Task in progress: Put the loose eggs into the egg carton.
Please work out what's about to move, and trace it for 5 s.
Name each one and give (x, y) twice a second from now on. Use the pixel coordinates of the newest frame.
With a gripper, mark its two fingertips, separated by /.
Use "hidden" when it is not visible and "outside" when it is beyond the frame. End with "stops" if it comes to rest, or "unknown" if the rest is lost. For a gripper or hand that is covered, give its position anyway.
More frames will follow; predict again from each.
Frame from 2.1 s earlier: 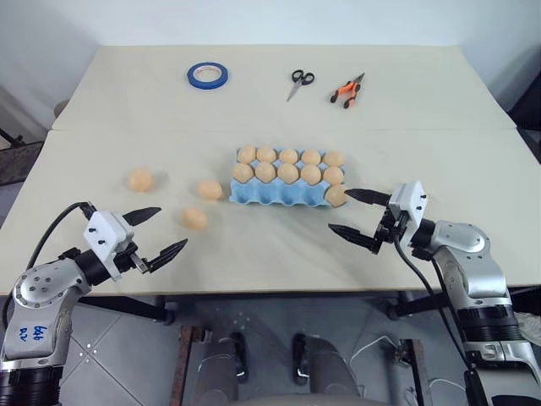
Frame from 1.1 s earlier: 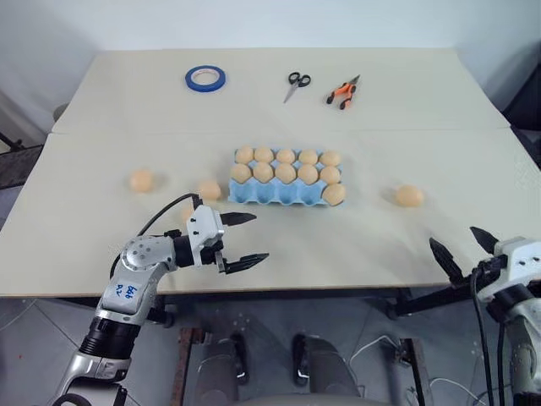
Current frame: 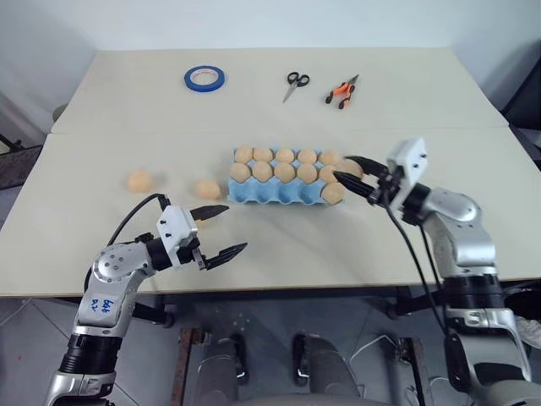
brown egg: (349, 171) (310, 192) (312, 194) stops
brown egg: (194, 217) (193, 218) (194, 218) (195, 219) (205, 216) (219, 211) (276, 192) (296, 189) (292, 193) stops
left gripper: (229, 207)/(248, 243) (214, 206)/(236, 241) (155, 225)/(185, 251) (158, 220)/(189, 242) (192, 205)/(218, 226) (215, 199)/(237, 217) (275, 180)/(293, 200) (291, 172)/(307, 200) (258, 173)/(277, 203) (212, 176)/(238, 200) (186, 176)/(215, 194)
right gripper: (345, 157)/(333, 173) (317, 163)/(296, 188) (333, 198)/(321, 234) (340, 212)/(332, 252) (336, 210)/(326, 249) (331, 207)/(320, 246) (354, 204)/(336, 241) (357, 205)/(337, 243) (348, 204)/(331, 243) (343, 202)/(327, 240) (339, 198)/(324, 236)

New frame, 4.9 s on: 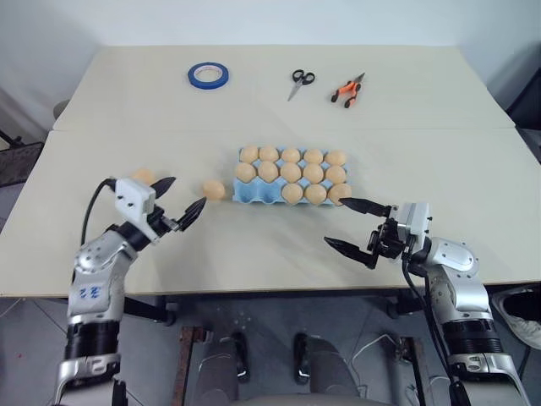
brown egg: (315, 194) (315, 193) (314, 192) (314, 191) (314, 191) (314, 191) (310, 190) (307, 189) stops
brown egg: (292, 193) (292, 192) (292, 192) (291, 191) (290, 189) (290, 189) (287, 189) stops
brown egg: (214, 190) (224, 187) (254, 177) (268, 181) (265, 186) (265, 187) (263, 186) (260, 185) stops
brown egg: (144, 179) (144, 180) (143, 180) (141, 181) (141, 180) (139, 181) (139, 182) (141, 184) (209, 168) (233, 181) (235, 186)
left gripper: (176, 178)/(206, 197) (221, 170)/(244, 187) (258, 164)/(274, 183) (246, 168)/(263, 187) (172, 170)/(201, 195) (99, 222)/(139, 229) (107, 182)/(146, 186) (127, 178)/(157, 179) (204, 158)/(224, 169) (230, 158)/(250, 180) (203, 168)/(227, 193)
right gripper: (338, 200)/(324, 238) (341, 195)/(325, 232) (343, 195)/(325, 231) (344, 196)/(325, 232) (342, 198)/(325, 235) (330, 195)/(316, 233) (329, 194)/(315, 232) (329, 195)/(314, 232) (330, 193)/(314, 230) (333, 196)/(315, 231) (335, 195)/(317, 231)

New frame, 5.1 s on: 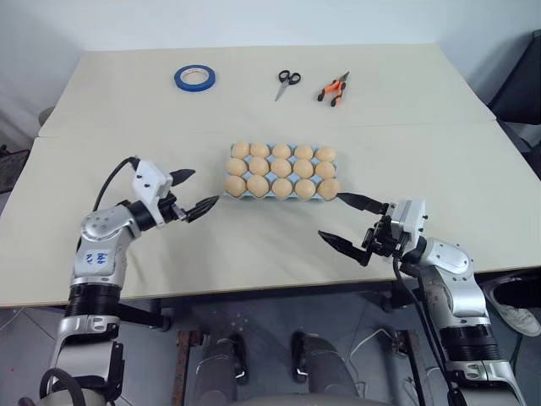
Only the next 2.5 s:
left gripper: (195, 171)/(220, 195) (158, 199)/(183, 225) (155, 205)/(181, 231) stops

